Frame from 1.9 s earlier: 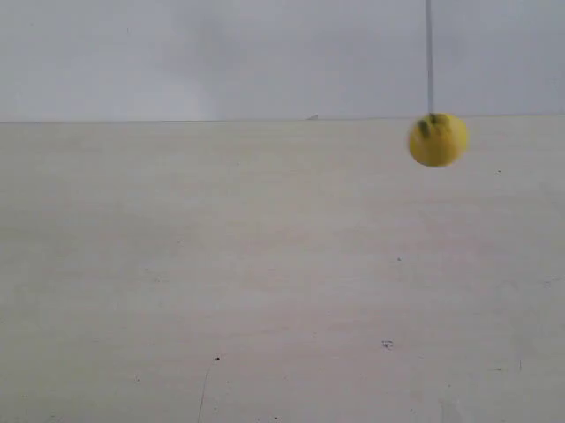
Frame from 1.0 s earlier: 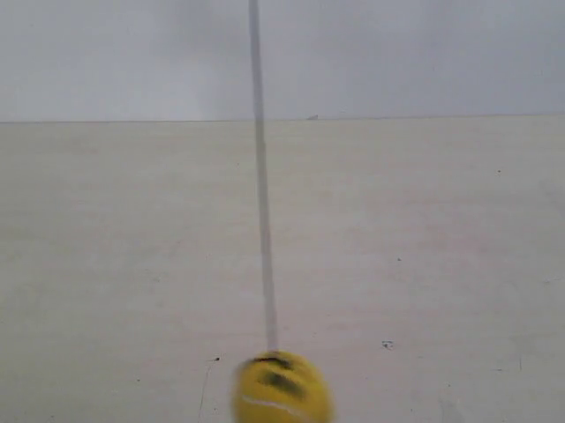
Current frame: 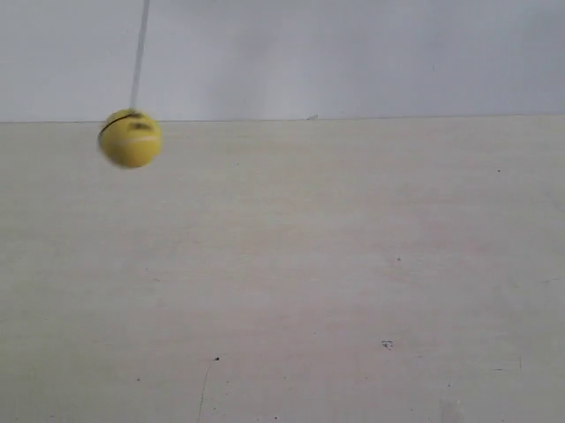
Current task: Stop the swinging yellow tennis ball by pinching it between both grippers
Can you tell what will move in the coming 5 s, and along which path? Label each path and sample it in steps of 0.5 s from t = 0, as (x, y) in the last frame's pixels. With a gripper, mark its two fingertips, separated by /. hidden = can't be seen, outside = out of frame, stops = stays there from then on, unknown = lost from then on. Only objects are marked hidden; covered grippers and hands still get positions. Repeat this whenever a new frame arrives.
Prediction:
yellow tennis ball: (130, 138) (272, 245) (215, 201) (370, 180) (373, 216) (269, 250) (324, 218) (273, 202) (324, 220) (309, 213) (292, 208)
robot's left gripper: outside (80, 172)/(83, 173) (182, 199)/(184, 201) (212, 205)/(214, 206) (255, 213)/(257, 215) (258, 206)/(260, 209) (277, 222)/(279, 225) (286, 233)/(287, 237) stops
robot's right gripper: outside (530, 207)/(530, 207) (441, 219)/(441, 219) (396, 225)/(396, 225) (392, 222)/(392, 222) (383, 221)/(383, 221) (370, 226)/(370, 226) (367, 230)/(367, 230) (367, 229)/(367, 229) (358, 232)/(358, 232) (358, 232)/(358, 232)

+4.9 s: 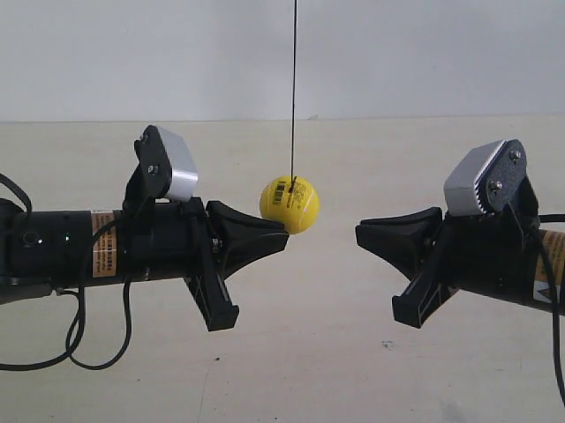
yellow tennis ball: (290, 204) (304, 222) (292, 243) (305, 235) (295, 218) (301, 220) (309, 230) (312, 231) (314, 229) stops
robot's left gripper: (283, 235)/(285, 239) (270, 211)/(272, 214) (270, 209)/(272, 212) (273, 217)/(275, 220) (277, 221)/(279, 224) (278, 224)/(279, 227) (277, 224)/(279, 227) (278, 223)/(280, 227) (278, 221)/(280, 224) (283, 231)/(284, 234) (283, 232)/(285, 235)
robot's right gripper: (358, 232)/(358, 232) (360, 219)/(360, 219) (350, 227)/(350, 227) (342, 230)/(342, 230) (341, 232)/(341, 232) (341, 233)/(341, 233) (341, 232)/(341, 232) (341, 232)/(341, 232) (343, 228)/(343, 228) stops

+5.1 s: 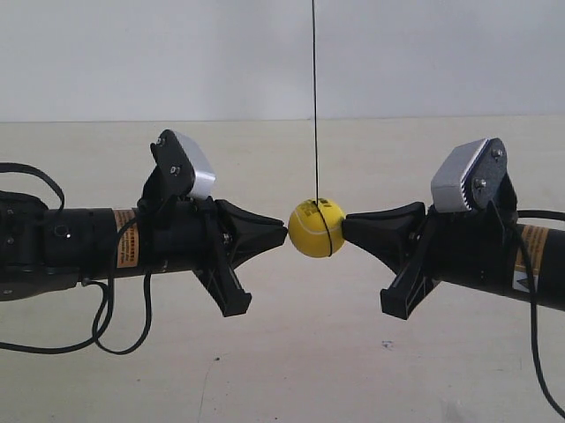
yellow tennis ball: (318, 227) (309, 231) (284, 239) (268, 244) (309, 233) (287, 239) (288, 243) (295, 240) (289, 247) (295, 249) (299, 240)
robot's left gripper: (283, 232)/(285, 235) (283, 232)/(285, 235) (277, 227)/(279, 230) (243, 178)/(245, 181) (252, 188)/(255, 191) (261, 204)/(263, 207) (262, 203)/(264, 206) (268, 215)/(270, 218) (268, 215)/(270, 218) (271, 226)/(272, 230) (268, 238)/(269, 241)
robot's right gripper: (344, 226)/(344, 226) (344, 227)/(344, 227) (346, 226)/(346, 226) (349, 226)/(349, 226) (347, 235)/(347, 235) (343, 240)/(343, 240) (341, 238)/(341, 238) (338, 239)/(338, 239) (338, 239)/(338, 239) (331, 250)/(331, 250) (330, 251)/(330, 251)

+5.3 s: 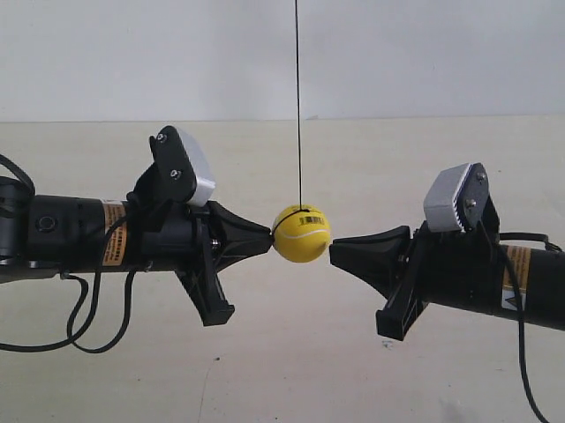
yellow tennis ball: (301, 233) (285, 246) (274, 248) (286, 245) (287, 248) (288, 251) (300, 262) (305, 274) (315, 258) (304, 264) (291, 281)
robot's left gripper: (269, 238)/(270, 241) (257, 238)/(259, 241) (247, 229)/(249, 232) (245, 230)/(247, 233) (205, 159)/(208, 161) (62, 27)/(67, 30) outside stops
robot's right gripper: (330, 251)/(330, 251) (339, 247)/(339, 247) (343, 243)/(343, 243) (343, 243)/(343, 243) (377, 182)/(377, 182) (466, 75)/(466, 75) (542, 102)/(542, 102) (510, 227)/(510, 227) (510, 228)/(510, 228) outside outside

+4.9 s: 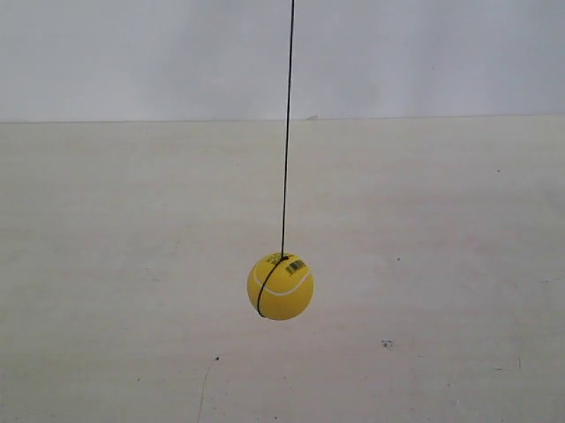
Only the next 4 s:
yellow tennis ball: (280, 286) (329, 256) (333, 232) (327, 224) (321, 221) (313, 244) (319, 247) (304, 245) (302, 250)

